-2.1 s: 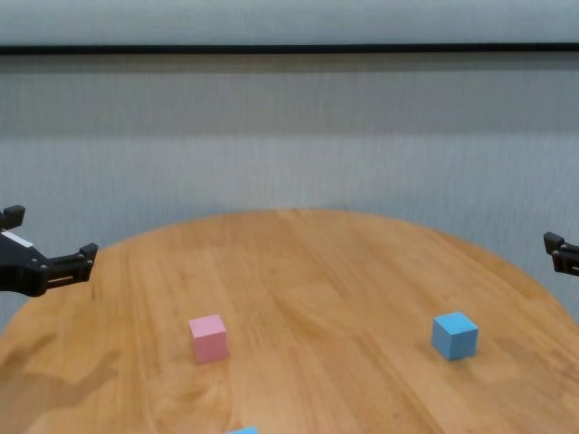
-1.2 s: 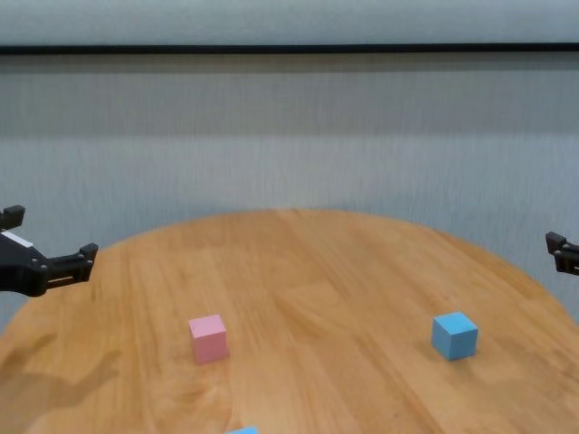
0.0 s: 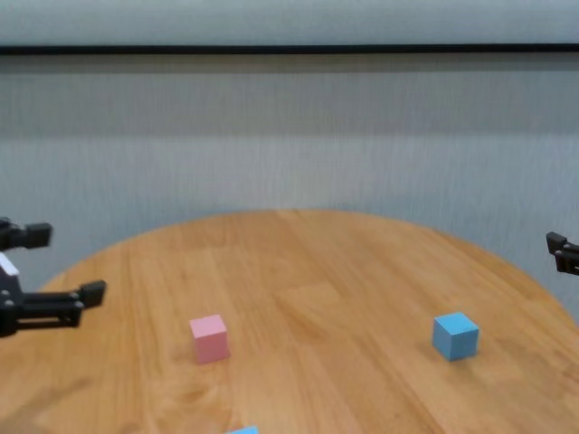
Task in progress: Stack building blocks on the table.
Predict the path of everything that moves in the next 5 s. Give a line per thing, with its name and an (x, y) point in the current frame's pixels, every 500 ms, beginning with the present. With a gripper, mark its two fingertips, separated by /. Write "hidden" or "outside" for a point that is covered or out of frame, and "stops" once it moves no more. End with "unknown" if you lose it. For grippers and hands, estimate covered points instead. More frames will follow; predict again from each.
robot's left gripper: (56, 222)/(107, 273) (121, 263)/(163, 323) (169, 310)/(206, 380) (200, 344)/(236, 422) (223, 369)/outside (233, 375)/outside (238, 380)/outside (239, 392)/outside (238, 395)/outside (242, 401)/outside (244, 408)/outside

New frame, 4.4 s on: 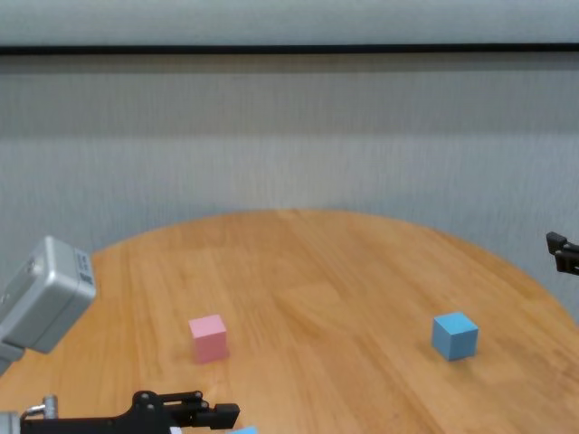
blue cube: (243, 432) (242, 432) (241, 431) (265, 381) (290, 331) (315, 281) (309, 288) (304, 296) (292, 305) (285, 310) (285, 310)
robot's left gripper: (241, 399)/outside (243, 408)/outside (247, 386)/(261, 415) (274, 300)/(292, 323) (303, 244)/(322, 262) (308, 246)/(327, 262) (301, 253)/(320, 268) (297, 263)/(316, 277) (290, 262)/(316, 280) (264, 237)/(305, 265) (204, 209)/(255, 241)

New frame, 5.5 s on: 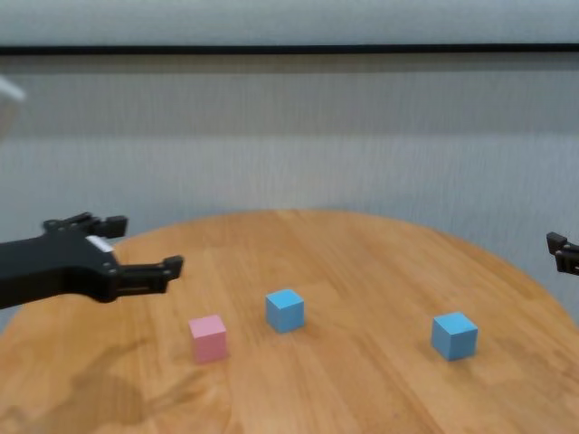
robot's left gripper: (138, 211)/(190, 248) (111, 216)/(164, 255) (116, 216)/(168, 254) stops
robot's right gripper: (542, 241)/outside (534, 243)/outside (509, 254)/(577, 241) (476, 282)/(543, 279) (444, 306)/(510, 302) (426, 320)/(491, 312) (420, 323)/(485, 315) (419, 328)/(483, 320) (415, 333)/(479, 324) (414, 335)/(475, 327) (421, 334)/(469, 328)

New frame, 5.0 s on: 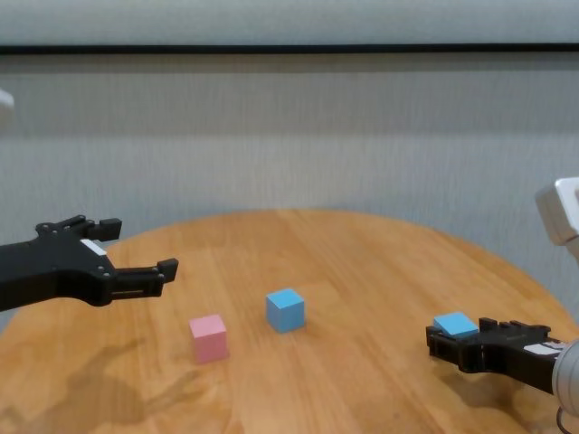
blue cube: (455, 335) (458, 334) (432, 310) (399, 281) (366, 265) (334, 268) (301, 272) (291, 275) stops
robot's right gripper: (421, 334)/(469, 328) (431, 333)/(461, 329) (427, 317)/(450, 312) (396, 285)/(417, 277) (340, 262)/(360, 255) (304, 255)/(325, 250) (283, 267)/(304, 262) (269, 275)/(290, 269) stops

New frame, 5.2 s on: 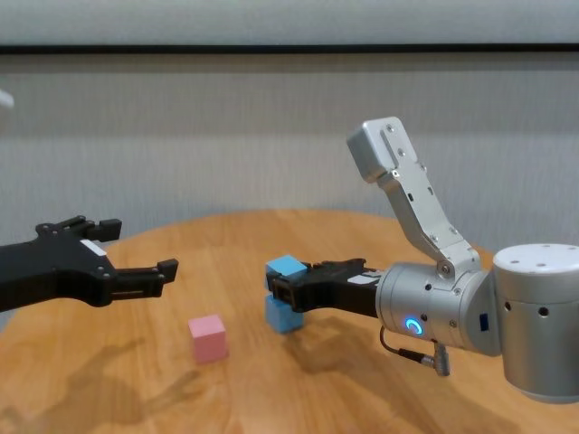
robot's left gripper: (119, 216)/(171, 253) (119, 216)/(171, 253) (119, 216)/(171, 253) (119, 216)/(171, 253) (119, 216)/(171, 253) (130, 222)/(181, 260) (168, 238)/(215, 277) (189, 251)/(233, 290) (193, 265)/(235, 303) (192, 277)/(234, 316) (193, 286)/(235, 325)
robot's right gripper: (266, 279)/(287, 272) (264, 280)/(286, 274) (260, 274)/(294, 265) (293, 237)/(344, 224) (381, 221)/(439, 205) (431, 251)/(490, 232) (433, 257)/(491, 237) (430, 254)/(489, 235) stops

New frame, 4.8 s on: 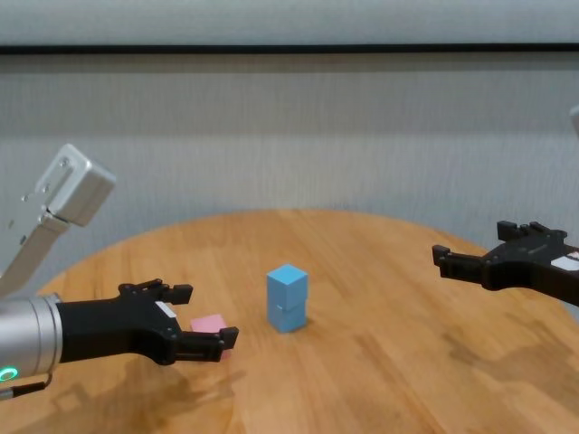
pink cube: (209, 339) (209, 339) (209, 339) (209, 339) (209, 339) (208, 322) (207, 293) (206, 264) (247, 255) (289, 247) (291, 252)
robot's left gripper: (192, 283)/(234, 323) (194, 288)/(236, 327) (195, 290)/(237, 328) (196, 294)/(238, 331) (200, 300)/(238, 335) (206, 306)/(231, 331) (200, 295)/(219, 311) (203, 246)/(222, 260) (238, 212)/(258, 226) (273, 216)/(293, 231) (281, 227)/(302, 241)

